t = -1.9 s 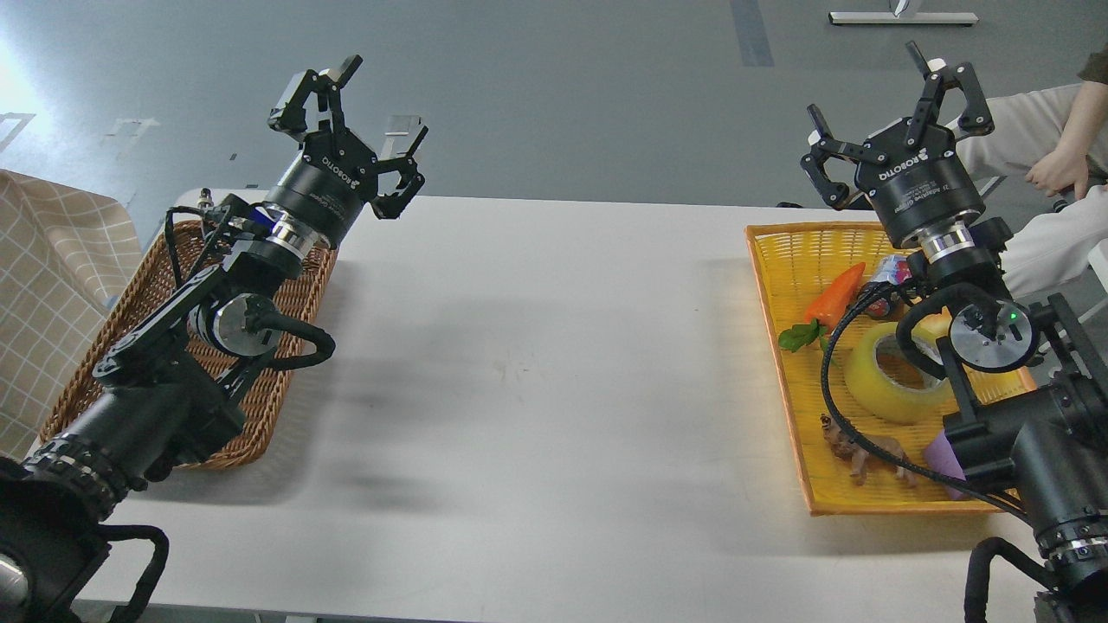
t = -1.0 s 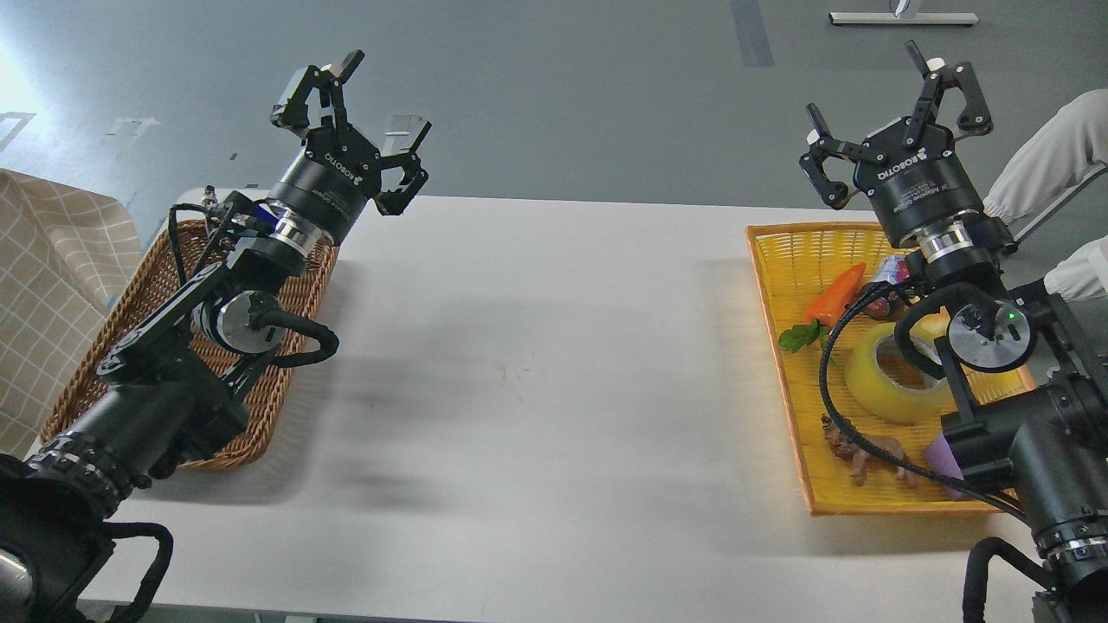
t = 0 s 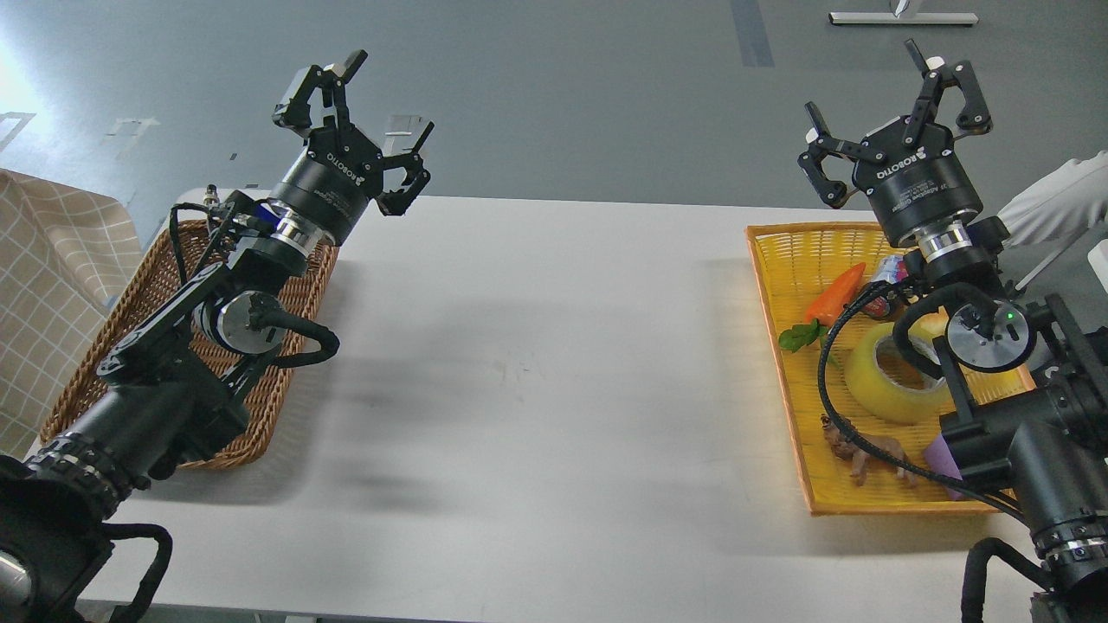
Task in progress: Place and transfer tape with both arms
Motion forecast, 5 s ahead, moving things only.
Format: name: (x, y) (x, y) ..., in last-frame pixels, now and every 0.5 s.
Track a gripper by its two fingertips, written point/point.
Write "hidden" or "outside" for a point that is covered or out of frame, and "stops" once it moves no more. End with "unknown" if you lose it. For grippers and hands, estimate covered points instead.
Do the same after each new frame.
robot's right gripper: (911, 43)/(818, 99) (913, 40)/(819, 96) (914, 40)/(820, 96) (914, 41)/(820, 97) (914, 36)/(821, 93) (906, 34)/(818, 99) (822, 76)/(792, 156) (781, 169)/(810, 216) (862, 246)/(922, 270) (918, 283)/(988, 301) (935, 340)/(1004, 356)

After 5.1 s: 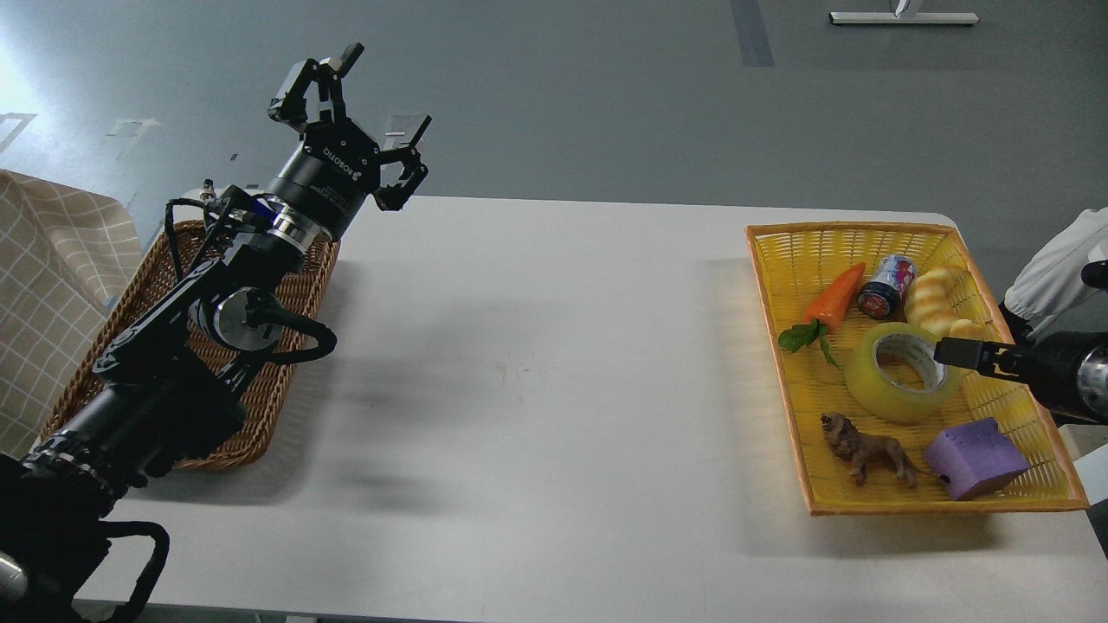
yellow tape roll: (900, 372) (900, 372) (900, 372) (905, 376) (897, 306) (858, 235) (680, 269) (587, 317) (559, 339) (566, 351) (571, 354)
robot's right gripper: (937, 351)/(1002, 366) (931, 358)/(990, 375) (928, 364)/(967, 375) (939, 382)/(946, 384) (936, 309)/(936, 309) (884, 226)/(884, 226) (706, 270)/(706, 270) (612, 312)/(612, 312) (582, 335)/(586, 334) (589, 340)/(597, 338) (589, 347)/(604, 342)

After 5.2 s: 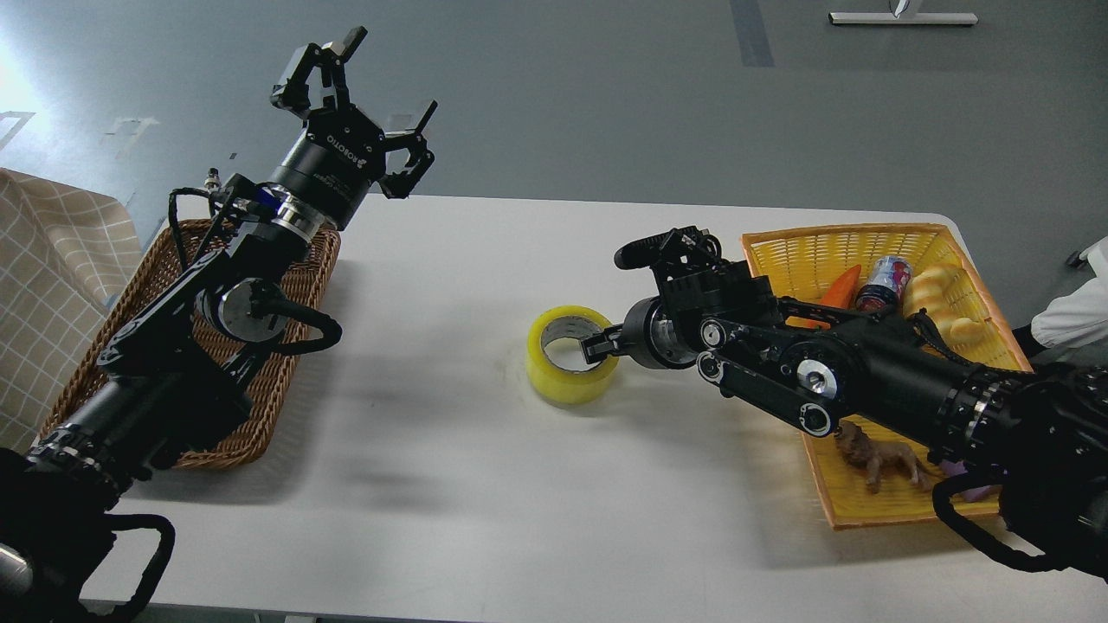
robot's left gripper: (358, 33)/(424, 98) (358, 33)/(425, 98) (357, 33)/(424, 98) (359, 27)/(426, 94) (353, 19)/(420, 87) (339, 16)/(406, 84) (338, 16)/(405, 85) (372, 30)/(424, 102) (484, 61)/(476, 114) (561, 171)/(511, 158) (556, 186)/(500, 158)
robot's right gripper: (590, 346)/(614, 339) (575, 343)/(632, 328) (573, 244)/(637, 237) (653, 109)/(718, 124) outside/(846, 31) outside outside (1003, 59)/(893, 106) (998, 138)/(897, 179) (1001, 151)/(901, 190) (1001, 150)/(901, 189)

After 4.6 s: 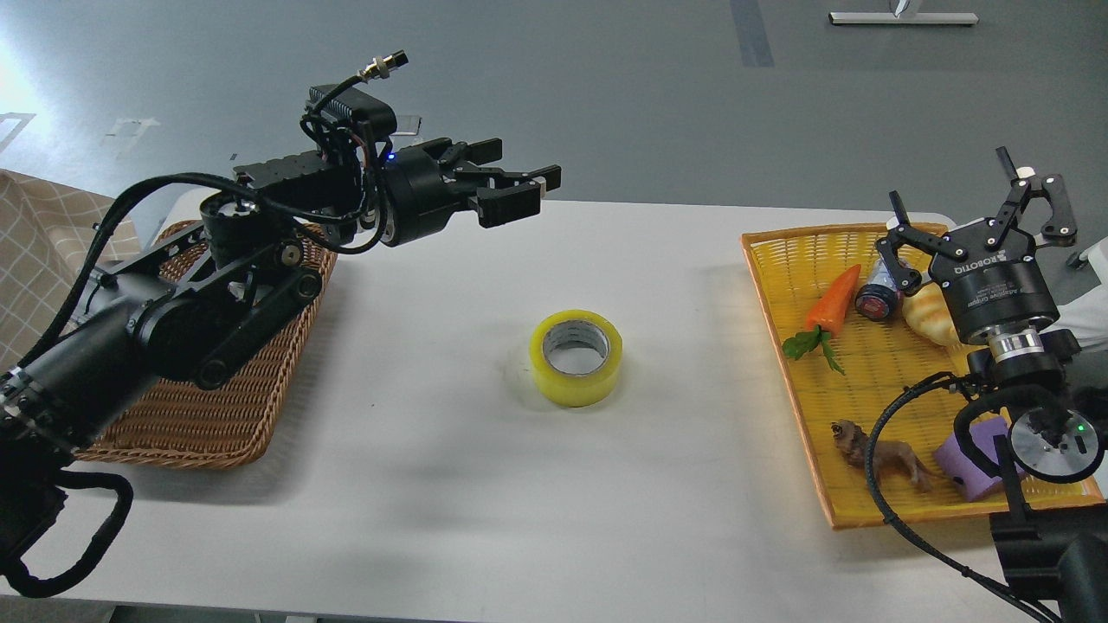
yellow tape roll: (576, 358) (576, 358) (576, 358) (576, 358) (576, 358) (576, 358) (576, 358) (576, 358) (577, 310) (575, 250) (459, 207)
robot's left gripper: (557, 174)/(504, 149) (560, 209)/(504, 179) (574, 258)/(520, 219) (578, 270)/(522, 233) (585, 309)/(531, 273) (580, 333)/(527, 299) (570, 335)/(520, 307) (570, 336)/(539, 320) (555, 330)/(555, 330) (551, 229)/(551, 229) (444, 160)/(444, 160)
robot's right gripper: (1004, 150)/(903, 189) (1001, 151)/(901, 189) (1000, 155)/(900, 193) (995, 159)/(896, 198) (993, 166)/(895, 204) (992, 174)/(895, 211) (991, 174)/(895, 211) (992, 175)/(895, 213) (994, 175)/(897, 212) stops

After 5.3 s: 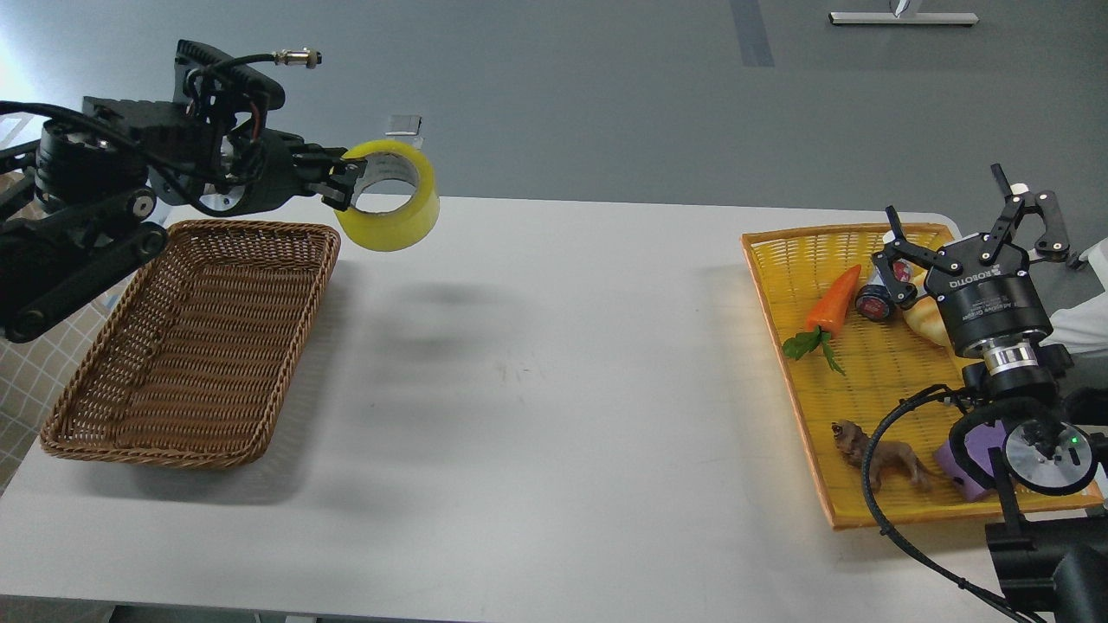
yellow tape roll: (386, 196) (281, 239) (240, 296) (216, 327) (202, 347) stops
robot's left gripper: (360, 162)/(360, 162) (243, 211)/(243, 211) (201, 276)/(201, 276) (161, 311)/(161, 311) (167, 323)/(166, 323) (191, 326)/(141, 313) (205, 210)/(150, 208) outside/(240, 33) outside/(371, 26) outside/(416, 58) (340, 7)/(406, 78)
robot's right gripper: (998, 167)/(900, 204) (997, 166)/(899, 203) (997, 168)/(899, 205) (996, 171)/(898, 208) (996, 172)/(898, 209) (996, 172)/(898, 209) (996, 172)/(898, 209) (998, 168)/(900, 205) (1006, 140)/(905, 181) (968, 28)/(869, 93) outside/(819, 66)

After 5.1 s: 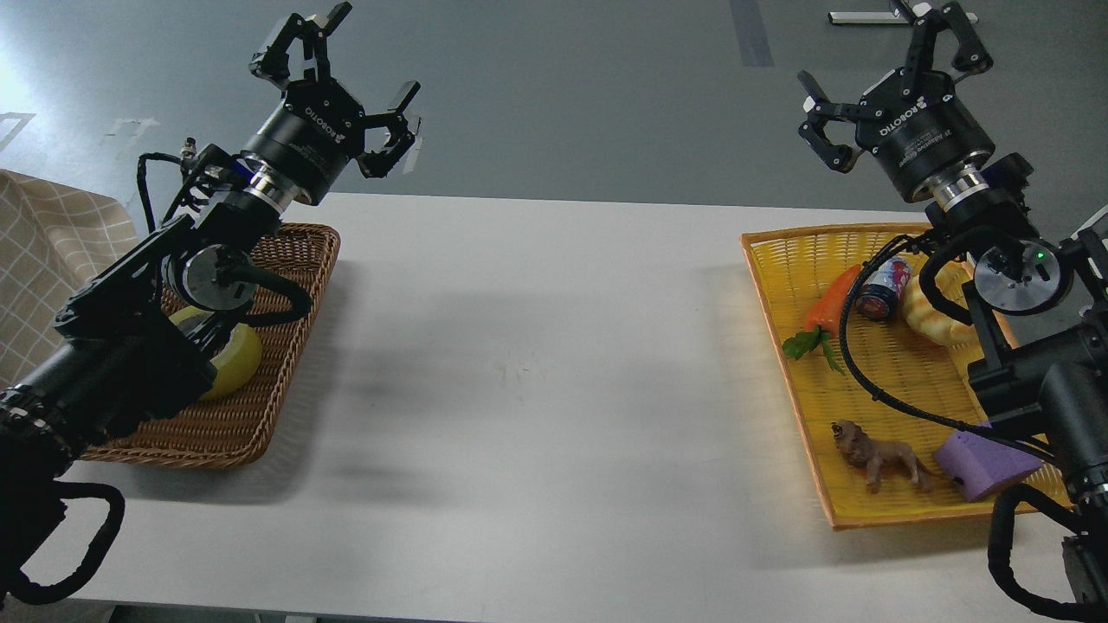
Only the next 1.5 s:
robot's right gripper: outside/(811, 67) outside/(803, 63) outside/(803, 59) outside/(787, 52)

